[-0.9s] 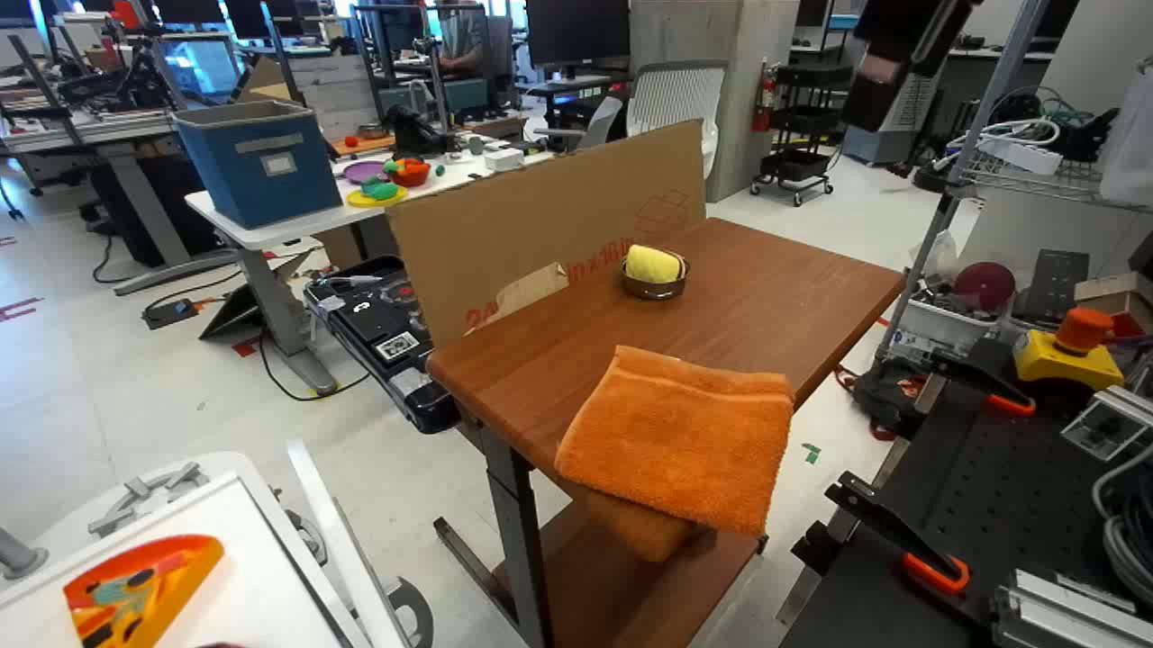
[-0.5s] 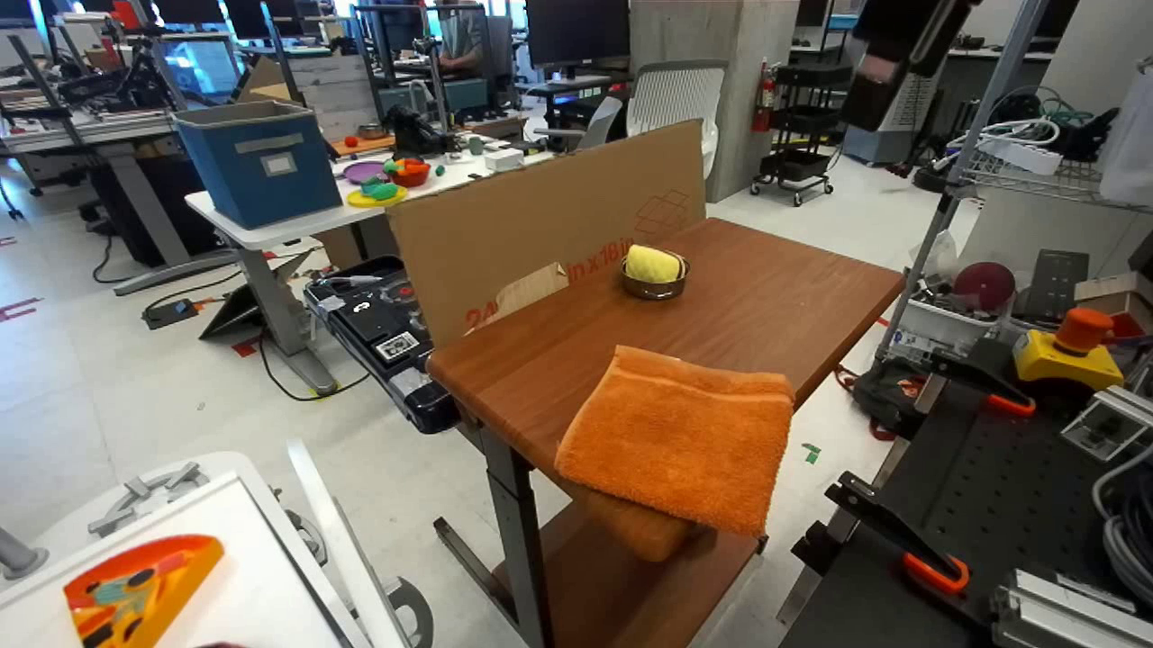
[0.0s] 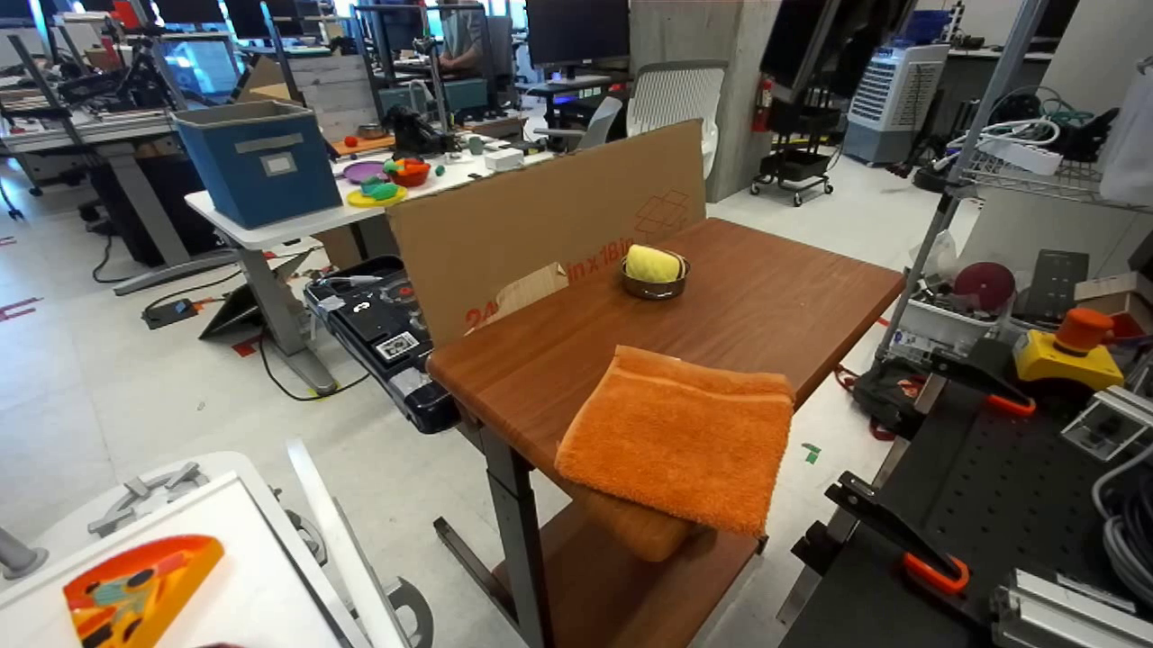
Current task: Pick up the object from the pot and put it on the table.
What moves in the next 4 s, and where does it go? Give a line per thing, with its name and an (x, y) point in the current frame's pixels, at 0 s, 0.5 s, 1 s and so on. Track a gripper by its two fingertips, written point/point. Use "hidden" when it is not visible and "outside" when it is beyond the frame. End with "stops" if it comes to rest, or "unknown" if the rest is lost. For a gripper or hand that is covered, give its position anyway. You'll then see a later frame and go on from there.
yellow sponge: (652, 266) (652, 266) (652, 266) (652, 266) (653, 262) (653, 251) (661, 216) (741, 218) (789, 220)
black robot gripper: (778, 112)/(839, 95) (701, 182)/(757, 156) (659, 233)/(708, 209) (640, 262)/(682, 242) (640, 267)/(672, 250) (649, 255)/(666, 240) (661, 220)/(670, 207) (740, 222)/(749, 209) (787, 223)/(796, 211)

